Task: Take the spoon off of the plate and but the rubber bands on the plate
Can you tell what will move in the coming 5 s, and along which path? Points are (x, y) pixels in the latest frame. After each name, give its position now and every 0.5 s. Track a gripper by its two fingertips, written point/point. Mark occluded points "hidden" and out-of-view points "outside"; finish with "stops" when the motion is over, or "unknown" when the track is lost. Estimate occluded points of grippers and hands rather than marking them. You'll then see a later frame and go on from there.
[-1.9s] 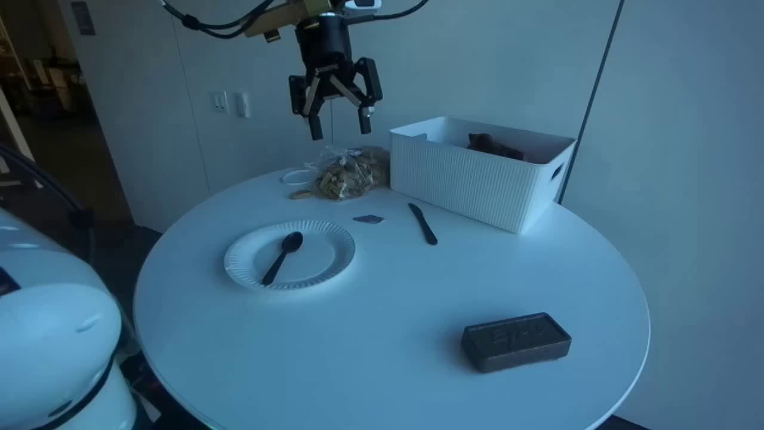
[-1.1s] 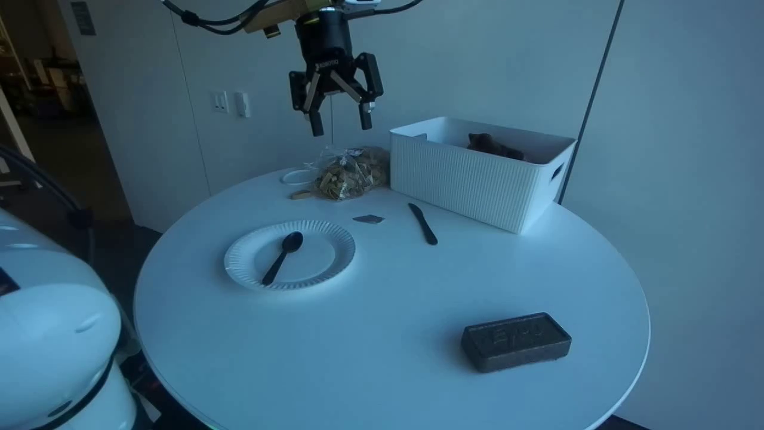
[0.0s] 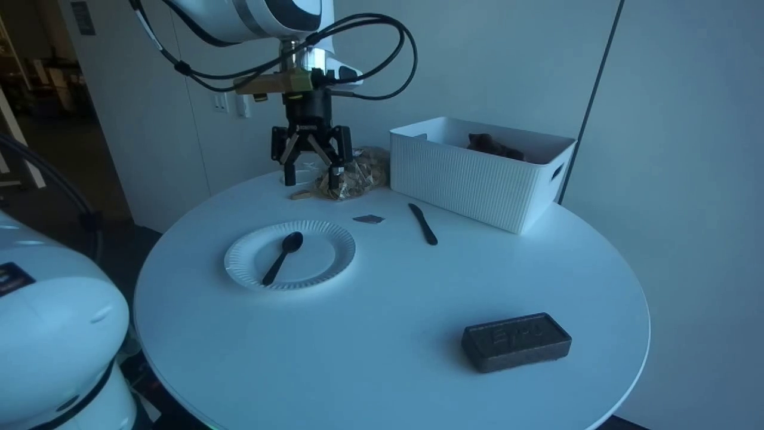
black plastic spoon: (284, 256) (284, 256) (284, 256) (288, 253) (302, 251) (310, 252) (310, 253) (316, 254) (321, 253) (334, 237) (347, 248)
gripper: (334, 189)/(294, 187) (330, 200)/(288, 199) (318, 263)/(268, 260) (320, 281)/(283, 282) (319, 279)/(310, 280) (328, 273)/(323, 274) (344, 262)/(314, 271) (341, 262)/(318, 270) (332, 265)/(328, 266) (342, 240)/(338, 242) (360, 273)/(356, 273)

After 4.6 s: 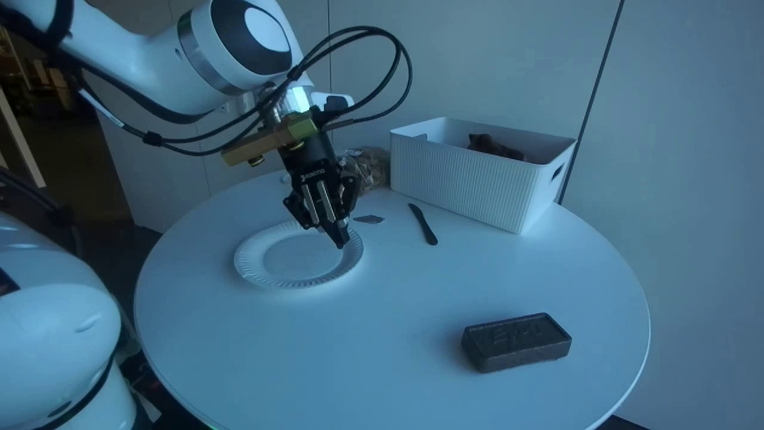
black plastic spoon: (337, 233) (350, 252) (363, 271) (371, 284) stops
gripper: (347, 241)/(342, 243) (360, 282)/(356, 282) (375, 281)/(347, 280) (377, 206)/(328, 222) (331, 191)/(287, 211) (326, 188)/(285, 207) (299, 181)/(263, 202) (312, 167)/(287, 192) (322, 165)/(308, 190) (342, 168)/(330, 192) (342, 181)/(333, 198)

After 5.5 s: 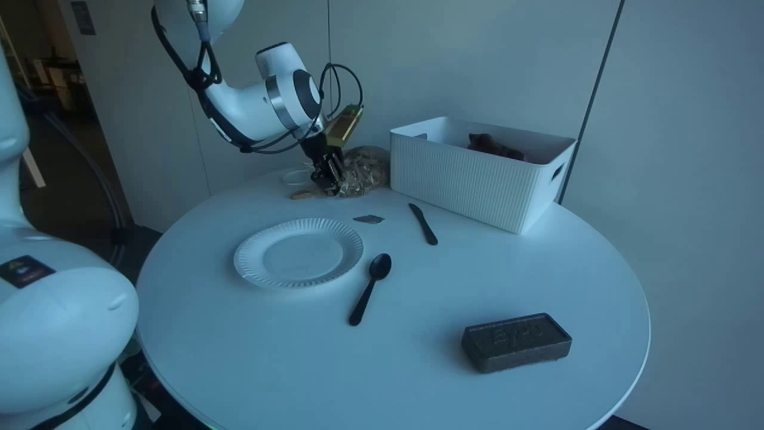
large clump of tan rubber bands: (338, 185) (330, 189) (313, 188) (302, 196) (301, 228) (293, 248) stops
small clump of tan rubber bands: (333, 189) (329, 192) (320, 197) stops
gripper: (341, 187)/(338, 194) (328, 193)/(325, 195) (307, 177)/(303, 180) (299, 193)/(293, 196) (303, 225)/(290, 229) (312, 224)/(276, 234) (307, 208)/(264, 222) (289, 166)/(260, 189) (298, 180)/(276, 201) (318, 176)/(295, 197) (324, 189)/(297, 208)

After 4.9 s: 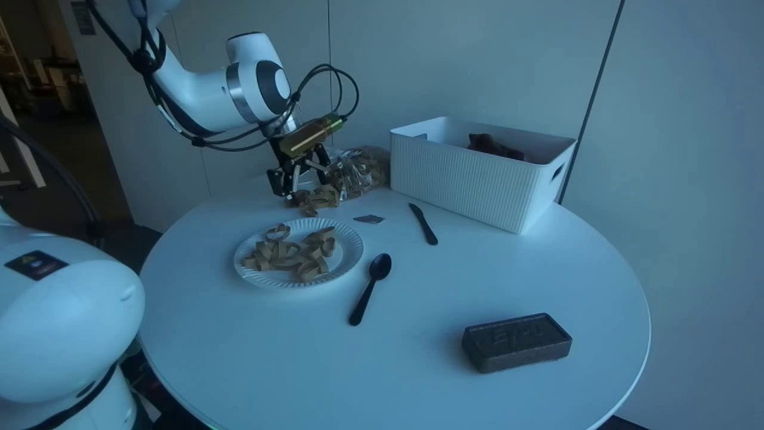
small clump of tan rubber bands: (316, 198) (318, 198) (319, 198) (315, 196) (305, 189) (297, 190) (297, 224) (298, 232) (298, 236) stops
gripper: (323, 185)/(297, 205) (327, 192)/(301, 210) (322, 200)/(310, 208) (316, 201)/(313, 203) (303, 184)/(301, 186) (297, 193)/(295, 195) (296, 227)/(289, 231) (300, 231)/(271, 243) (305, 193)/(268, 214) (284, 179)/(259, 203) (296, 175)/(268, 195)

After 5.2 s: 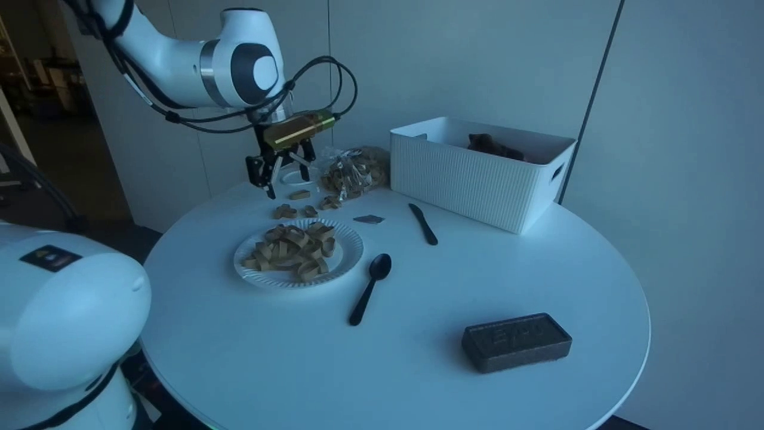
gripper: (304, 180)/(273, 197) (323, 195)/(289, 206) (328, 205)/(294, 213) (316, 205)/(300, 209) (298, 201)/(297, 201) (303, 197)/(282, 203) (308, 198)/(270, 209) (313, 204)/(278, 217) (314, 208)/(290, 218) (306, 210)/(301, 212) (307, 200)/(302, 202)

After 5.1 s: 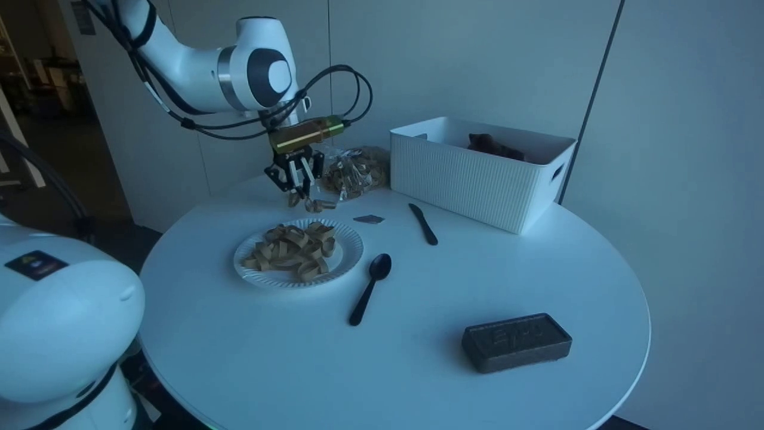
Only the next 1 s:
few tan rubber bands: (307, 202) (304, 219) (302, 234)
gripper: (306, 197)/(302, 199) (312, 191)/(307, 193) (309, 230)/(299, 232)

